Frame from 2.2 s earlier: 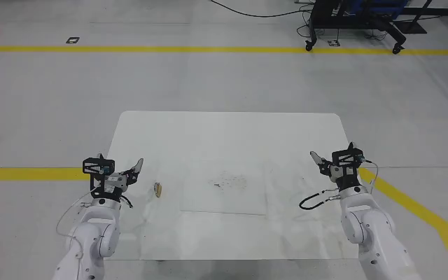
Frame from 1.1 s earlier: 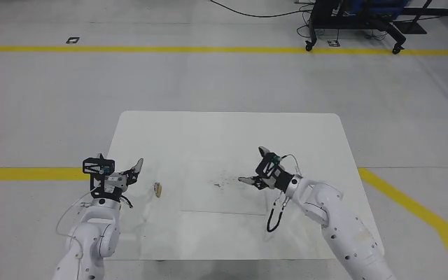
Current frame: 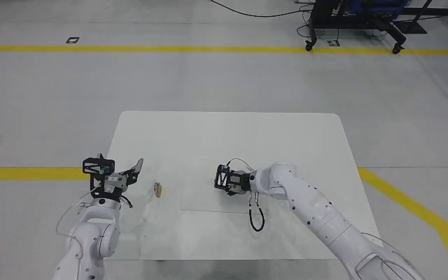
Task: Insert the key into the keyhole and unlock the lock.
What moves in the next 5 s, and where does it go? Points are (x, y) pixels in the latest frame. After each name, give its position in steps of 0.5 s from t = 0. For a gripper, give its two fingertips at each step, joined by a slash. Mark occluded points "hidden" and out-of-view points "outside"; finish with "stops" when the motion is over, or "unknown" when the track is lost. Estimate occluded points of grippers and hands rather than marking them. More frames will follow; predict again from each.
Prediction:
small silver key: hidden hidden (221, 172) (222, 172) (222, 172) (218, 166) (213, 158) (204, 160) (201, 161) (201, 159) (203, 165)
robot's left gripper: (101, 155)/(146, 160) (101, 155)/(146, 160) (101, 155)/(146, 160) (112, 154)/(153, 161) (177, 145)/(185, 162) (189, 149)/(184, 159) (199, 156)/(194, 171) (204, 162)/(203, 168) (203, 165)/(203, 166) (200, 163)/(200, 163) (191, 154)/(191, 154)
robot's right gripper: (216, 183)/(216, 182) (221, 178)/(221, 178) (219, 170)/(219, 170) (222, 170)/(222, 169) (222, 170)/(222, 169) (222, 168)/(222, 167) (218, 151)/(218, 151) (206, 157)/(206, 157) (202, 158)/(202, 158) (205, 156)/(205, 156) (209, 167)/(210, 150)

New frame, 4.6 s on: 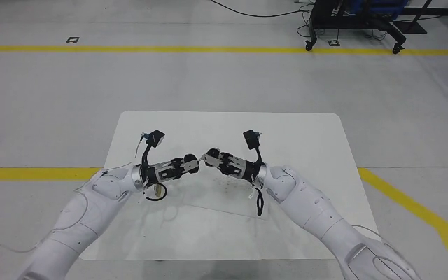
small silver key: (201, 159) (204, 166) (206, 174) (209, 180) (209, 178) (211, 180) (228, 171) (246, 161) (253, 157) stops
robot's left gripper: (199, 162)/(199, 163) (191, 154)/(191, 154) (203, 175)/(203, 175) (206, 183)/(206, 184) (207, 182)/(207, 182) (208, 183)/(208, 183) (202, 172)/(204, 191) (201, 167)/(205, 190) (137, 172)/(174, 189) (134, 194)/(168, 204) (153, 187)/(169, 191)
robot's right gripper: (205, 158)/(205, 155) (210, 168)/(210, 150) (215, 178)/(218, 160) (211, 181)/(213, 173) (211, 181)/(213, 176) (212, 180)/(212, 180) (222, 172)/(222, 172) (256, 158)/(256, 158) stops

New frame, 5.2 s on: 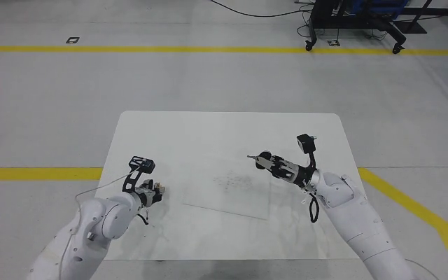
small silver key: (253, 157) (253, 157) (253, 157) (251, 158) (240, 159) (231, 158) (228, 156) (228, 161) (226, 164) (219, 175) (223, 171)
brass padlock: (158, 190) (163, 190) (171, 181) (181, 176) (189, 167) (197, 157) (202, 151) (209, 153) (212, 154) (217, 157) (218, 158)
robot's left gripper: (153, 186)/(168, 190) (159, 189)/(159, 189) (170, 170)/(171, 170) (186, 170)/(186, 170) (202, 161)/(202, 161) (205, 148)/(205, 148) (206, 150)/(206, 150) (216, 155)/(217, 154) (217, 151)/(217, 150) (222, 155)/(222, 155) (222, 156)/(223, 155)
robot's right gripper: (256, 158)/(256, 158) (256, 158)/(256, 158) (256, 158)/(256, 158) (254, 158)/(254, 158) (244, 161)/(244, 161) (230, 158)/(230, 158) (226, 157)/(226, 157) (231, 160)/(231, 159) (230, 163)/(230, 163) (221, 176)/(221, 175) (226, 172)/(226, 171)

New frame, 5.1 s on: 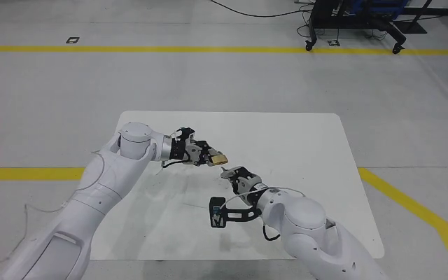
small silver key: (224, 170) (224, 167) (223, 167) (224, 165) (224, 164) (223, 163) hidden (220, 154) (219, 146) stops
brass padlock: (218, 158) (217, 159) (216, 159) (218, 159) (220, 158) (218, 157) (217, 154) (215, 148) (213, 139) stops
robot's left gripper: (222, 156)/(223, 155) (222, 157)/(222, 157) (222, 157)/(222, 156) (224, 157)/(224, 157) (224, 156)/(224, 156) (225, 156)/(225, 156) (221, 151)/(221, 150) (221, 147)/(221, 146) (217, 134)/(217, 134) stops
robot's right gripper: (226, 170)/(226, 170) (227, 166)/(227, 165) (225, 166)/(225, 166) (227, 164)/(227, 164) (227, 163)/(227, 163) (225, 161)/(225, 159) (215, 187)/(228, 141) (212, 190)/(229, 143) (217, 165)/(230, 140) (214, 157)/(223, 140) (218, 147)/(219, 146)

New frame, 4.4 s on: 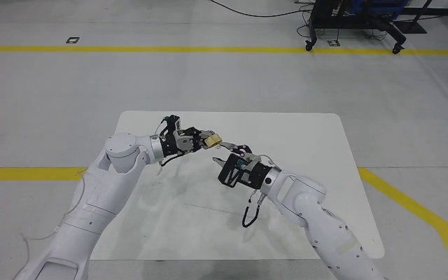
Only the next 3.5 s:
small silver key: (217, 146) (220, 145) (222, 144) (224, 146) (225, 162) (225, 179) (225, 188) (223, 188)
brass padlock: (211, 139) (213, 138) (214, 137) (216, 140) (218, 156) (220, 172) (221, 180) (220, 179)
robot's left gripper: (215, 135)/(215, 135) (216, 136)/(216, 136) (215, 135)/(215, 135) (213, 134)/(213, 134) (218, 143)/(218, 143) (229, 171)/(230, 171) (211, 176)/(235, 171) (191, 142)/(222, 135)
robot's right gripper: (213, 158)/(224, 139) (217, 148)/(219, 145) (220, 144)/(220, 144) (226, 145)/(229, 140) (260, 156)/(285, 125) stops

